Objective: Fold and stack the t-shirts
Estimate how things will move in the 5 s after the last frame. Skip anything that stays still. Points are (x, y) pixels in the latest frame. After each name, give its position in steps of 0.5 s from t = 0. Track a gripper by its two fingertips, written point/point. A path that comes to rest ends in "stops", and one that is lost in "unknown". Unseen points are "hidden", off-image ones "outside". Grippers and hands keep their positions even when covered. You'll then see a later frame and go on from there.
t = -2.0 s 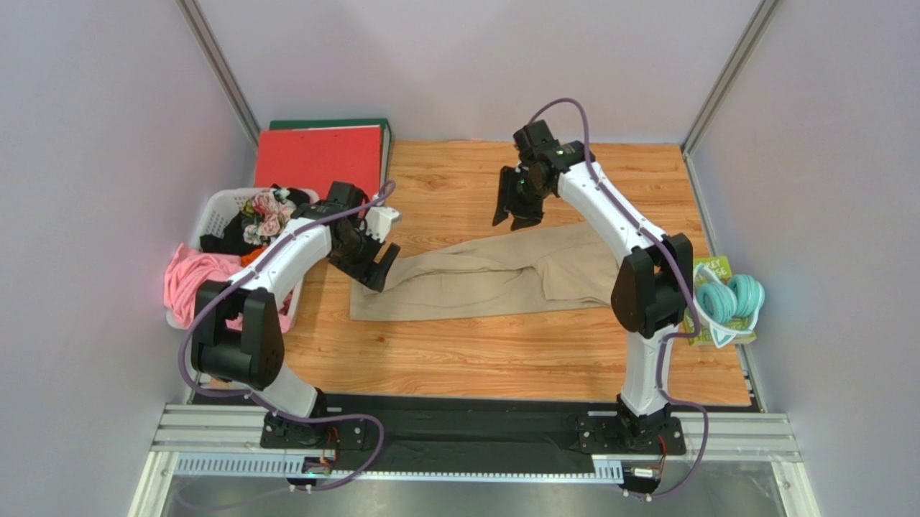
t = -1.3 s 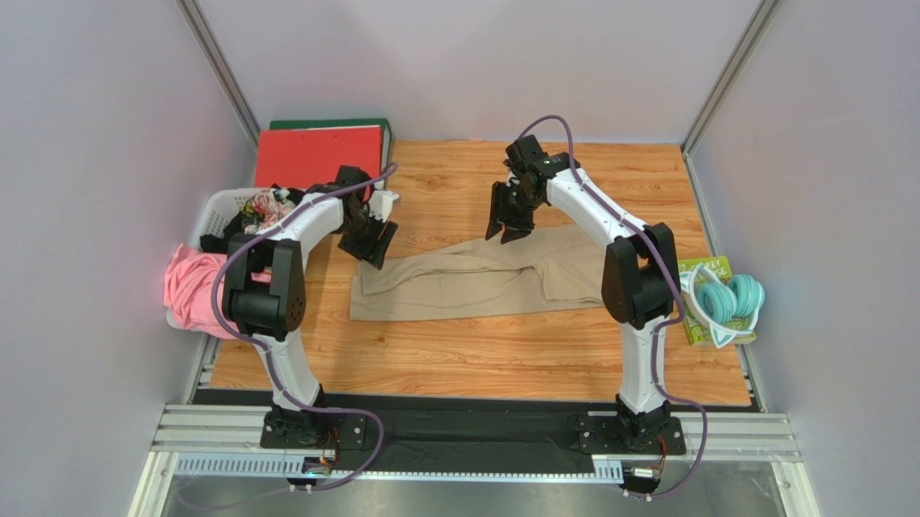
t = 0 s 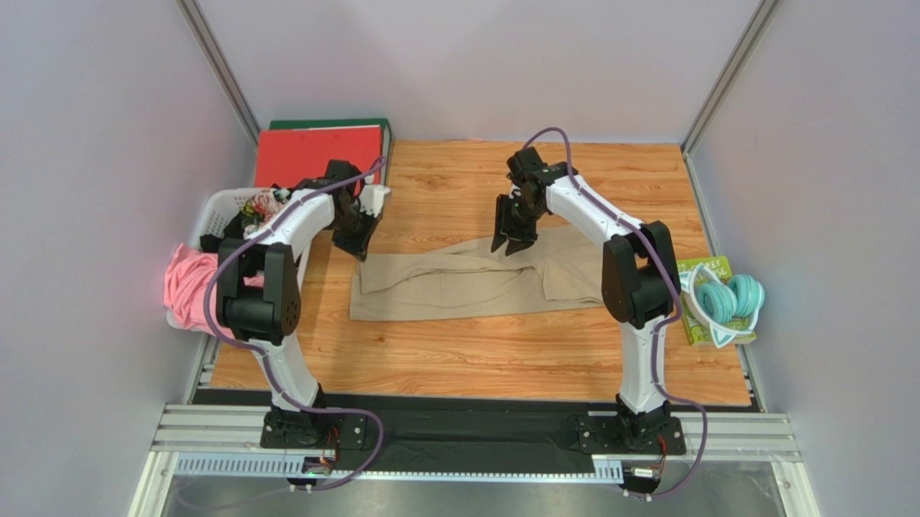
beige t-shirt: (512, 276) (488, 266) (492, 267) (496, 270) (505, 274) stops
robot's left gripper: (365, 259)/(365, 259) (363, 195)/(363, 195) (363, 205)/(363, 205) (356, 241)/(356, 241) (351, 265)/(354, 267) (343, 260)/(356, 268) (377, 250)/(390, 256) (360, 256)/(372, 261) (354, 235)/(368, 242) (377, 271)/(388, 279) (383, 242)/(393, 251)
robot's right gripper: (494, 250)/(507, 253) (501, 253)/(512, 255) (503, 255)/(514, 258) (505, 257)/(516, 260) (509, 258)/(520, 261) (519, 252)/(532, 255) (548, 242)/(560, 250) (570, 239)/(581, 249) (583, 228)/(596, 238) (579, 260)/(591, 268) (587, 266)/(598, 274)

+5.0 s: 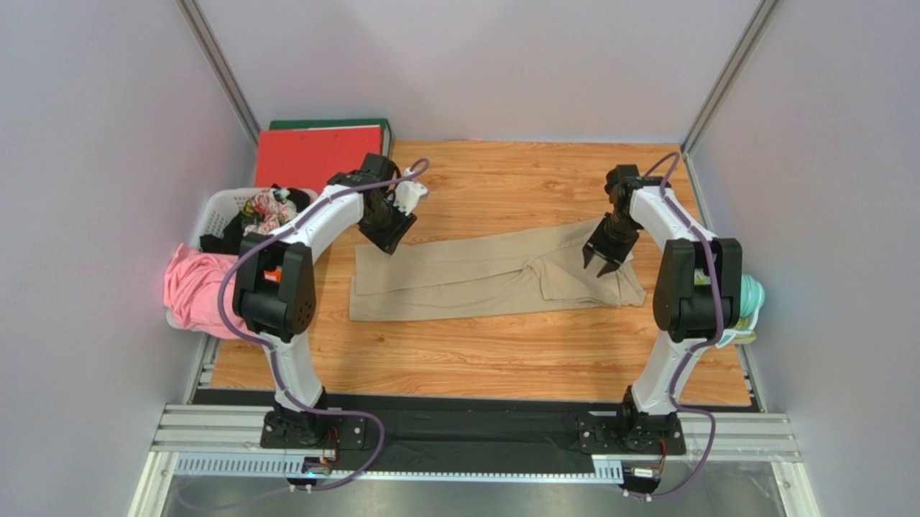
robot's left gripper: (382, 243)/(393, 252) (369, 263)/(379, 271) (366, 266)/(376, 275) (361, 278)/(371, 287) (362, 290)/(371, 299) (363, 294)/(372, 303) (384, 315)/(390, 324) (400, 342)/(404, 352) (428, 357)/(430, 366) (401, 295)/(407, 305) (393, 317)/(399, 327)
robot's right gripper: (588, 267)/(599, 274) (591, 272)/(601, 278) (596, 272)/(607, 277) (596, 262)/(606, 266) (587, 238)/(596, 243) (575, 230)/(586, 236) (557, 206)/(568, 215) (542, 191)/(552, 202) (533, 182)/(541, 194) (570, 164)/(586, 175) (572, 237)/(589, 239)

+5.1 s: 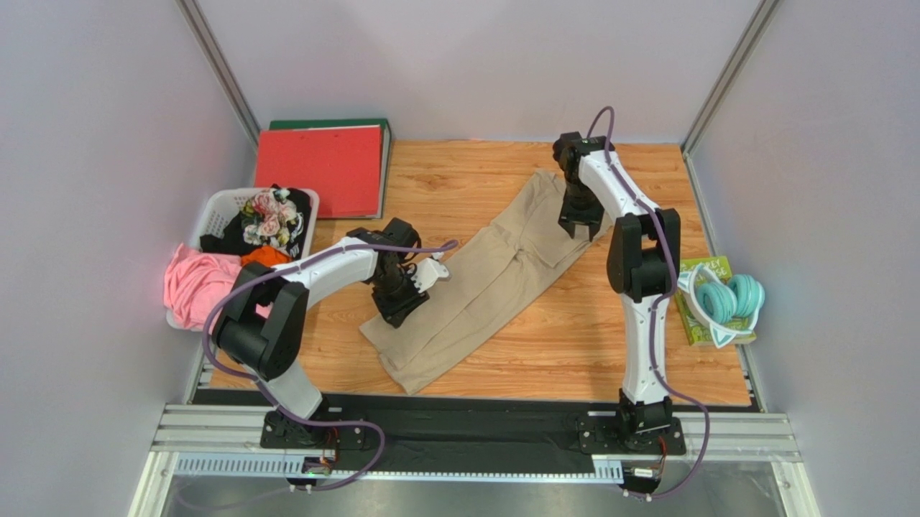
robot's left gripper: (394, 317)/(399, 327) (397, 324)/(402, 334) (402, 329)/(406, 339) (421, 339)/(424, 349) (438, 355)/(440, 364) (461, 368)/(463, 376) (466, 356)/(467, 365) (420, 275)/(428, 300) (410, 347)/(415, 365) (421, 373)/(425, 389) (434, 378)/(439, 391)
robot's right gripper: (576, 236)/(592, 239) (568, 231)/(584, 234) (566, 232)/(582, 235) (555, 222)/(571, 228) (542, 199)/(557, 208) (533, 186)/(545, 197) (532, 183)/(547, 195) (542, 173)/(567, 182) (553, 358)/(580, 368) (517, 400)/(542, 409) (502, 405)/(527, 414)

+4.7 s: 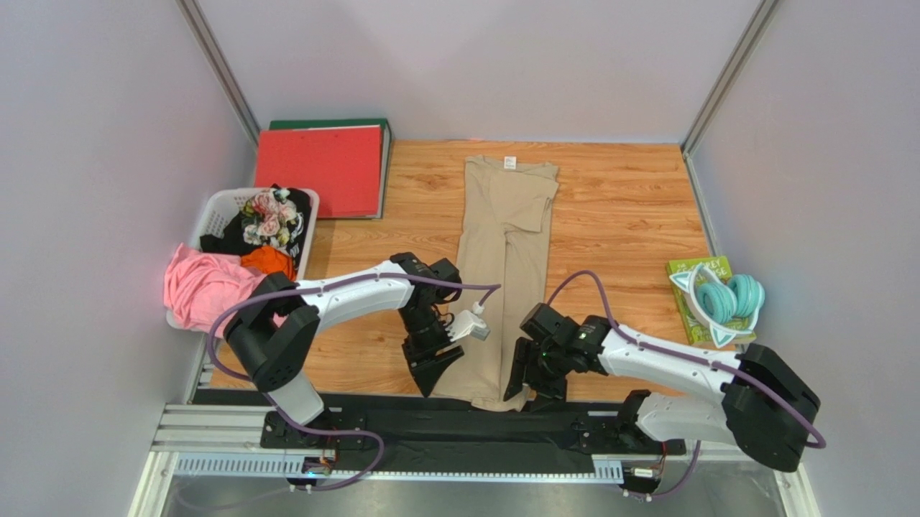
beige t-shirt: (502, 281) (502, 281) (502, 281) (502, 281) (502, 281) (502, 281) (501, 281) (499, 281) (496, 287) (497, 267) (499, 257)
robot's left gripper: (424, 382)/(428, 396) (438, 379)/(444, 392) (438, 380)/(448, 398) (435, 372)/(445, 392) (432, 386)/(442, 399) (437, 391)/(439, 394) (436, 384)/(436, 384) (434, 387)/(434, 387) (435, 388)/(435, 388) (444, 360)/(444, 360) (458, 300)/(458, 300)
robot's right gripper: (505, 400)/(530, 409) (506, 407)/(531, 416) (511, 406)/(534, 413) (508, 403)/(531, 409) (510, 398)/(531, 404) (515, 401)/(527, 404) (522, 402)/(522, 402) (513, 392)/(513, 392) (513, 402)/(513, 402) (512, 352)/(512, 352) (519, 314)/(519, 314)

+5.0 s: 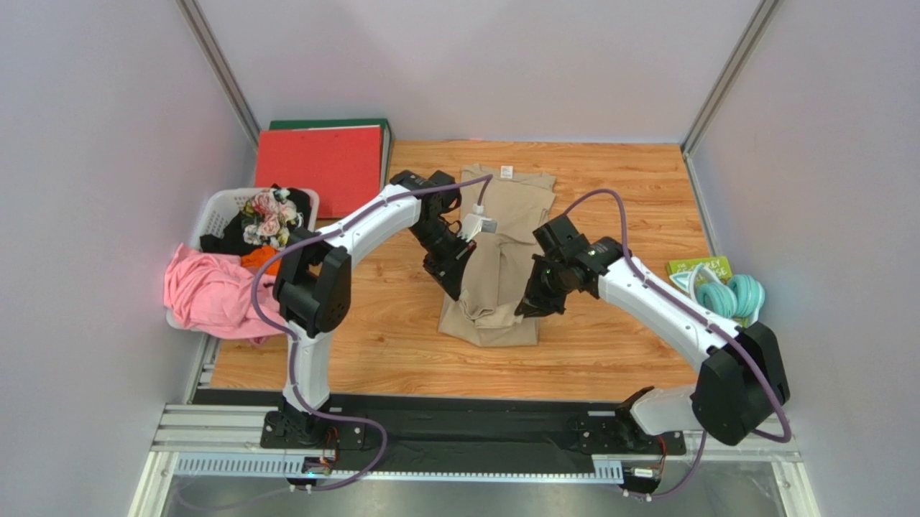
beige t-shirt: (499, 257) (497, 253) (498, 248) (499, 247) (499, 246) (499, 246) (499, 245) (502, 243) (505, 238) (506, 236) (510, 232)
robot's left gripper: (458, 300)/(458, 300) (461, 275)/(461, 275) (462, 265)/(462, 265) (458, 253)/(458, 253) (445, 233)/(464, 241) (448, 251)/(466, 260) (451, 268)/(466, 276) (443, 270)/(457, 280) (443, 266)/(457, 276) (464, 266)/(478, 275) (467, 282)/(481, 290)
robot's right gripper: (519, 314)/(519, 314) (517, 286)/(517, 286) (517, 265)/(517, 265) (527, 260)/(528, 261) (519, 239)/(537, 249) (530, 219)/(550, 230) (474, 237)/(485, 252) (479, 231)/(490, 244) (490, 210)/(503, 223) (507, 238)/(518, 253) (512, 233)/(522, 247)

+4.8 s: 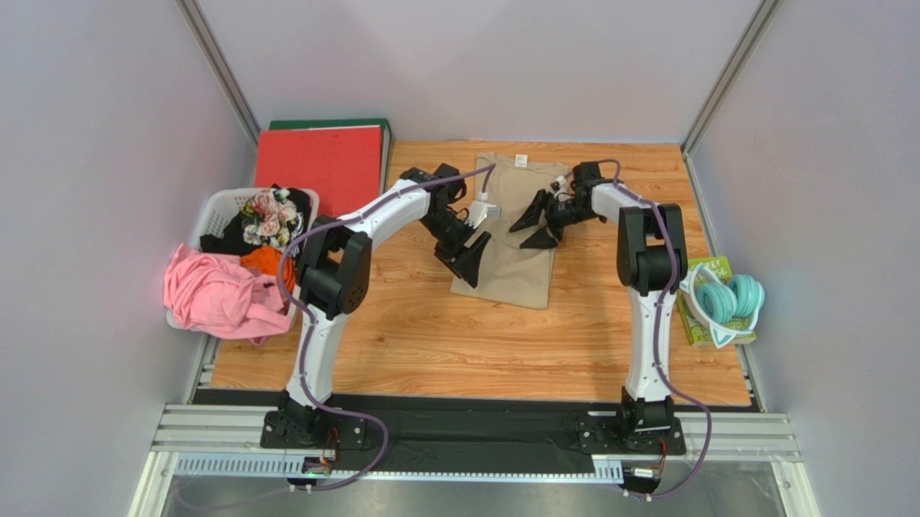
beige t-shirt: (510, 231) (510, 232) (498, 255) (490, 269) stops
robot's left gripper: (464, 278)/(477, 286) (467, 289)/(480, 297) (457, 316)/(469, 323) (451, 305)/(462, 318) (427, 328)/(440, 342) (429, 339)/(443, 351) (432, 341)/(447, 352) (431, 344)/(447, 354) (428, 342)/(441, 350) (431, 344)/(443, 352) (440, 348)/(440, 348)
robot's right gripper: (511, 232)/(522, 246) (509, 232)/(520, 246) (515, 202)/(527, 216) (523, 261)/(540, 274) (524, 322)/(544, 332) (530, 352)/(549, 361) (527, 352)/(542, 359) (524, 348)/(537, 354) (522, 346)/(533, 352) stops

